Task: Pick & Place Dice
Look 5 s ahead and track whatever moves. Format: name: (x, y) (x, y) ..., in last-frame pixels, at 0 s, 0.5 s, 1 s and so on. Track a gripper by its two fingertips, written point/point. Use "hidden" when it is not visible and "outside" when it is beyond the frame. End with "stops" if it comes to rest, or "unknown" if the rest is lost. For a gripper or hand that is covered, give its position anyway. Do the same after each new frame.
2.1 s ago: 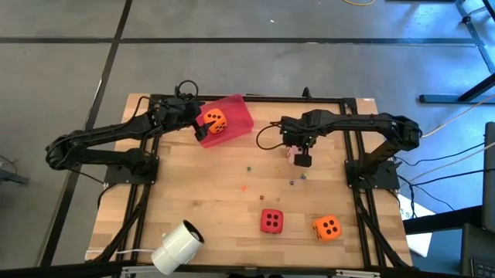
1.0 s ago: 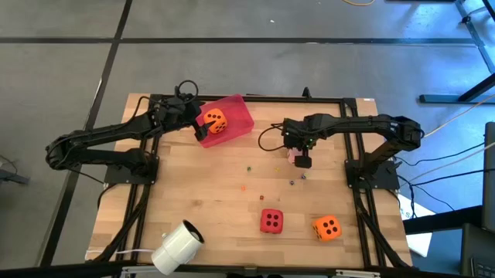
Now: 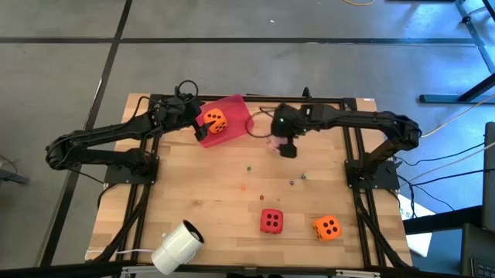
large pink die: (277, 141) (262, 130) (247, 118) (238, 111) (239, 111) (239, 110) (237, 112) (236, 113) (238, 114) (240, 117) (240, 120)
robot's left gripper: (203, 100)/(214, 116) (203, 99)/(214, 116) (207, 93)/(219, 107) (196, 84)/(212, 96) (214, 98)/(223, 112) (231, 105)/(233, 109) (234, 110)/(234, 110) (236, 111)/(236, 111) (236, 108)/(236, 108) (230, 104)/(230, 104) (229, 104)/(229, 104)
robot's right gripper: (276, 146)/(277, 128) (245, 127)/(249, 108) (239, 119)/(247, 102) (236, 121)/(245, 107) (235, 120)/(245, 106) (235, 120)/(245, 106) (234, 119)/(244, 105) (234, 119)/(243, 105) (235, 120)/(244, 106) stops

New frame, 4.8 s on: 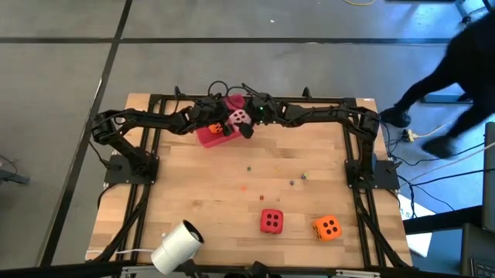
large pink die: (240, 120) (241, 121) (241, 121) (241, 121) (241, 120) (241, 120) (241, 120) (241, 120) (242, 123) (245, 128) (245, 132)
large orange die: (216, 122) (216, 121) (215, 120) (215, 120) (220, 114) (220, 114) (220, 114) (220, 114) (222, 115) (224, 117) (225, 118)
robot's left gripper: (230, 104)/(230, 104) (223, 107)/(223, 107) (203, 116)/(203, 116) (204, 127)/(204, 127) (214, 113)/(214, 114) stops
robot's right gripper: (235, 123)/(243, 108) (237, 123)/(244, 110) (238, 122)/(244, 113) (241, 122)/(245, 116) (243, 123)/(246, 119) (238, 116)/(240, 114) (237, 113)/(237, 113) (245, 105)/(245, 104) (243, 117)/(243, 117) (249, 127)/(249, 127) (248, 115)/(248, 115)

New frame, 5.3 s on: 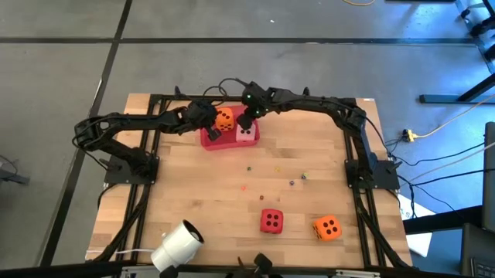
robot's left gripper: (213, 112)/(213, 112) (219, 121)/(219, 121) (228, 147)/(228, 147) (222, 141)/(222, 141) (223, 139)/(223, 139) (224, 125)/(224, 125) (214, 111)/(214, 111) (219, 114)/(219, 114) (224, 120)/(224, 120) (226, 121)/(226, 121) (229, 126)/(229, 126)
robot's right gripper: (245, 115)/(246, 115) (243, 122)/(243, 122) (243, 122)/(243, 122) (242, 125)/(242, 124) (244, 126)/(244, 126) (244, 124)/(244, 124) (256, 127)/(256, 127) (254, 126)/(254, 126) (248, 123)/(248, 123) (254, 127)/(254, 127) (252, 132)/(252, 132)

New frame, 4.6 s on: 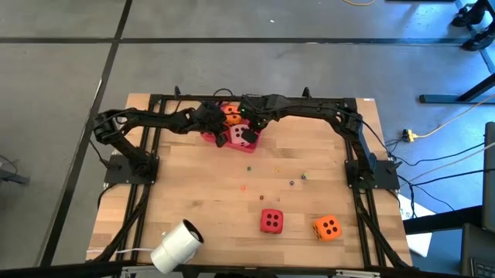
robot's left gripper: (227, 123)/(227, 123) (229, 126)/(229, 126) (233, 126)/(233, 126) (236, 131)/(236, 131) (237, 135)/(237, 135) (237, 135)/(237, 135) (238, 136)/(238, 136) (230, 126)/(230, 126) (233, 145)/(233, 145) (235, 156)/(235, 156) (234, 148)/(234, 148)
robot's right gripper: (254, 128)/(254, 127) (251, 133)/(252, 133) (249, 137)/(249, 137) (251, 138)/(251, 138) (257, 142)/(257, 141) (255, 142)/(255, 142) (250, 143)/(250, 143) (250, 122)/(250, 122) (249, 124)/(249, 124) (248, 128)/(248, 128) (252, 136)/(252, 136)

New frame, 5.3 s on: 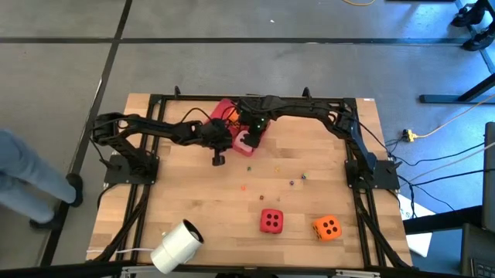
large orange die: (234, 117) (236, 117) (238, 117) (239, 117) (239, 117) (240, 117) (240, 117) (246, 120) (253, 123) stops
robot's left gripper: (234, 147)/(234, 147) (231, 127)/(231, 127) (228, 116)/(228, 116) (229, 113)/(229, 113) (230, 112)/(230, 112) (234, 114)/(234, 114) (232, 108)/(232, 108) (237, 112)/(237, 112) (245, 117)/(245, 117) (250, 122)/(250, 122) (252, 127)/(252, 127)
robot's right gripper: (253, 135)/(253, 135) (261, 124)/(261, 124) (270, 132)/(270, 132) (285, 121)/(285, 121) (271, 140)/(271, 140) (268, 138)/(268, 138) stops

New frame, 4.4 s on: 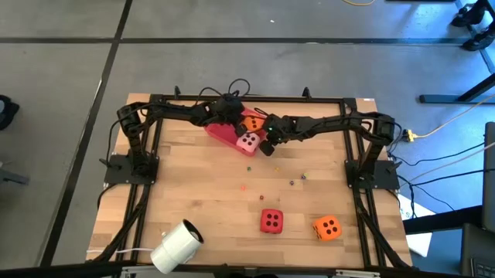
robot's left gripper: (248, 119)/(248, 119) (251, 126)/(251, 126) (249, 125)/(249, 125) (248, 128)/(248, 128) (253, 170)/(253, 172) (277, 209)/(272, 222) (282, 214)/(276, 233) (285, 211)/(281, 231) (285, 214)/(279, 234) (282, 219)/(276, 238) (280, 217)/(275, 240)
robot's right gripper: (268, 137)/(268, 137) (267, 138)/(267, 138) (271, 137)/(271, 137) (277, 146)/(277, 146) (275, 175)/(275, 175) (280, 191)/(280, 191) (285, 203)/(285, 202) stops

